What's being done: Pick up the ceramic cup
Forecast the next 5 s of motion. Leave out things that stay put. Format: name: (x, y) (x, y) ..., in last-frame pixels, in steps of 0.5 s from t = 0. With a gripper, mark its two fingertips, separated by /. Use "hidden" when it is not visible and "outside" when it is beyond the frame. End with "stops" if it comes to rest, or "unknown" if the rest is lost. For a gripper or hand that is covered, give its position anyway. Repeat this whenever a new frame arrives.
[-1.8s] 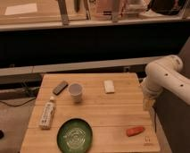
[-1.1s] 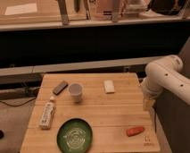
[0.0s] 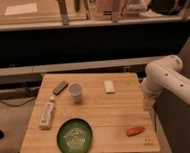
robot's right gripper: (145, 111)/(140, 90) (145, 111)/(140, 90) (145, 111)/(140, 90) (145, 111)/(140, 90) (145, 111)/(140, 90) (138, 108)/(132, 87) (131, 104)/(123, 84) (119, 100)/(109, 81) (110, 98)/(99, 80) (103, 99)/(91, 81) (99, 99)/(87, 83)

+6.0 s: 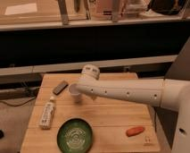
robot's right gripper: (95, 100)/(82, 86) (94, 100)/(81, 86) (93, 98)/(80, 86) (91, 96)/(81, 87) (90, 95)/(81, 88) (87, 93)/(83, 90) (85, 92)/(84, 91) (85, 92)/(82, 90) (88, 96)/(79, 88) (90, 99)/(74, 87) (88, 100)/(72, 88)

